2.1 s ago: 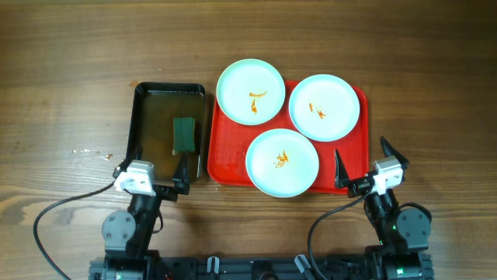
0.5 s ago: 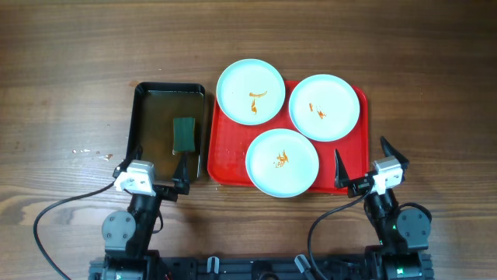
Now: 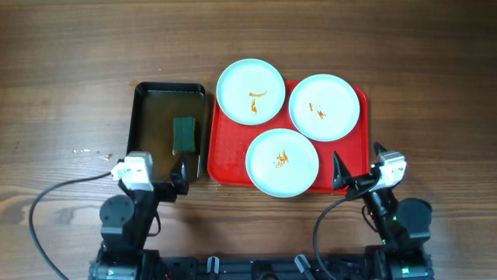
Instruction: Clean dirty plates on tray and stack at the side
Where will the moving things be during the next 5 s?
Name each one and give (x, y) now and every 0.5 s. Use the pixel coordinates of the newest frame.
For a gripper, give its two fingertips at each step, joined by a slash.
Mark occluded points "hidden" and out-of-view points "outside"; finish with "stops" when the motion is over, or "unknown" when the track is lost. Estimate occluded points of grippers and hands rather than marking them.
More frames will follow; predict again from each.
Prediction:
green and yellow sponge: (184, 135) (184, 135) (184, 135) (184, 135) (185, 135) (189, 135) (187, 131) (187, 136) (209, 139) (245, 145) (282, 150)
robot's left gripper: (142, 153)/(180, 154) (140, 139)/(180, 135) (147, 121)/(185, 117) (167, 134)/(195, 129) (180, 138)/(196, 136) (189, 137)/(190, 137) (186, 134)/(186, 134) (185, 139)/(186, 139) (186, 139)/(186, 139) (203, 112)/(203, 112) (281, 144)/(281, 144)
robot's right gripper: (334, 153)/(373, 144) (328, 136)/(365, 133) (313, 146)/(336, 148) (315, 157)/(326, 159) (316, 156)/(327, 158) (316, 156)/(327, 158) (316, 156)/(326, 158) (314, 162)/(319, 163) (314, 161)/(314, 161) stops

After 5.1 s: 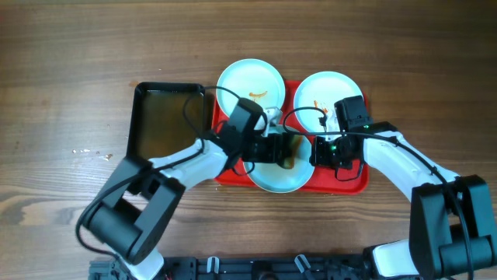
light blue plate: (279, 159) (277, 157) (276, 158) (276, 159) (276, 159) (276, 159) (276, 159) (276, 159) (284, 149) (285, 133) (289, 120)
green and yellow sponge: (289, 151) (270, 148) (221, 130) (201, 132) (189, 139) (185, 140) (185, 136) (185, 133) stops
robot's left gripper: (288, 151)/(288, 151) (273, 152)/(273, 152) (226, 135)/(226, 134) (182, 140)/(182, 140) (172, 135)/(193, 133) (183, 138)/(183, 138) (180, 143)/(183, 143) (166, 139)/(195, 137) (165, 140)/(200, 138) stops
robot's right gripper: (311, 160)/(311, 160) (310, 160)/(310, 160) (307, 157)/(312, 157) (307, 156)/(312, 157) (307, 156)/(312, 157) (307, 157)/(312, 158) (307, 157)/(312, 158) (307, 156)/(312, 157) (311, 158)/(311, 158) (326, 122)/(326, 122) (306, 102)/(306, 102)

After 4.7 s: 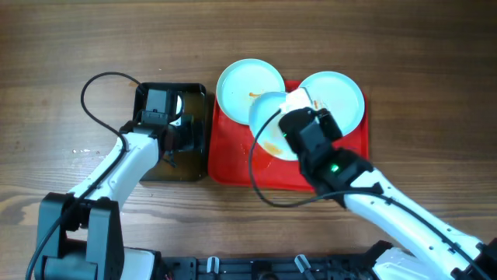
light blue plate: (283, 126) (294, 117) (337, 104) (399, 105) (407, 122) stops
light blue plate: (328, 104) (328, 104) (328, 104) (328, 104) (328, 104) (325, 110) (317, 124) (304, 135) (296, 141) stops
robot's left gripper: (165, 139)/(200, 137) (166, 139)/(200, 137) (166, 139)/(200, 137) (166, 139)/(200, 137) (166, 139)/(200, 137) (166, 139)/(200, 137) (165, 139)/(200, 137) (168, 132)/(202, 130) (168, 131)/(202, 129) (160, 130)/(195, 125) (182, 136)/(191, 134)
robot's right gripper: (312, 111)/(313, 111) (308, 96)/(308, 96) (359, 103)/(359, 103) (447, 136)/(448, 136) (410, 112)/(416, 122) (349, 123)/(361, 130) (344, 143)/(344, 143) (326, 153)/(326, 153) stops

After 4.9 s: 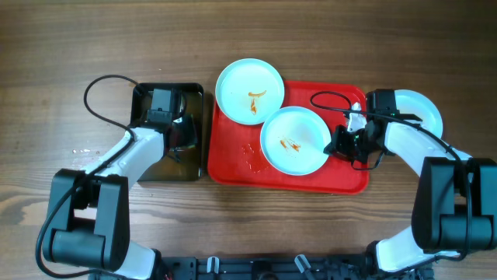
green and yellow sponge: (186, 132) (192, 135) (195, 120) (204, 115) (216, 114) (246, 114) (281, 131) (290, 142) (246, 122) (208, 133) (192, 140)
robot's left gripper: (177, 136)/(191, 134) (196, 136)/(196, 136) (195, 125)/(195, 125) (183, 107)/(183, 107) (187, 116)/(187, 116) (246, 115)/(246, 115) (306, 145)/(306, 145) (286, 142)/(286, 142) (254, 123)/(254, 123) (187, 132)/(188, 132) (176, 144)/(200, 140)

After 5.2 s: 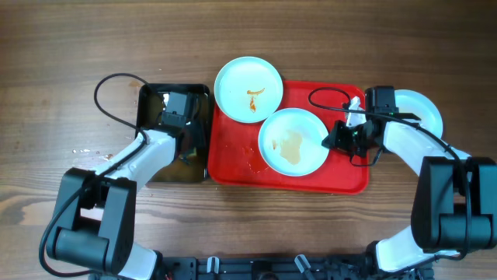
light blue plate: (294, 142) (294, 142) (295, 137) (315, 136) (319, 127) (283, 101) (348, 105) (420, 107) (413, 116) (408, 122) (408, 122)
robot's left gripper: (178, 136)/(196, 134) (177, 145)/(193, 143) (172, 145)/(198, 142) stops
robot's right gripper: (324, 144)/(327, 145) (324, 144)/(327, 145) (326, 144)/(327, 144) (349, 134)/(350, 134) (352, 119)/(352, 119) (307, 86)/(307, 86) (380, 103)/(381, 103) (447, 133)/(448, 135) (393, 108)/(406, 120) (299, 84)/(321, 83) (278, 96)/(289, 97)

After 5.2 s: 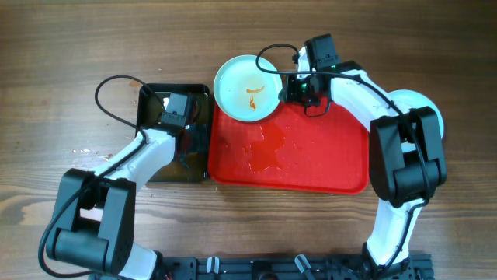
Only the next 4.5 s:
pale mint plate: (248, 88) (247, 89) (257, 120) (256, 117) stops
green and yellow sponge: (193, 141) (193, 141) (193, 141) (193, 140) (193, 138) (193, 135) (194, 130) (194, 120) (192, 105) (191, 99)
robot's left gripper: (171, 144)/(200, 141) (171, 144)/(200, 141) (171, 144)/(200, 141) (171, 141)/(201, 138) (173, 134)/(202, 130) (188, 130)/(188, 130) (191, 142)/(192, 142) (189, 124)/(189, 124) (188, 112)/(188, 112) (187, 105)/(187, 105)
robot's right gripper: (280, 96)/(286, 97) (275, 99)/(278, 100) (290, 135)/(290, 135) (285, 114)/(290, 115) (288, 116)/(289, 116) stops

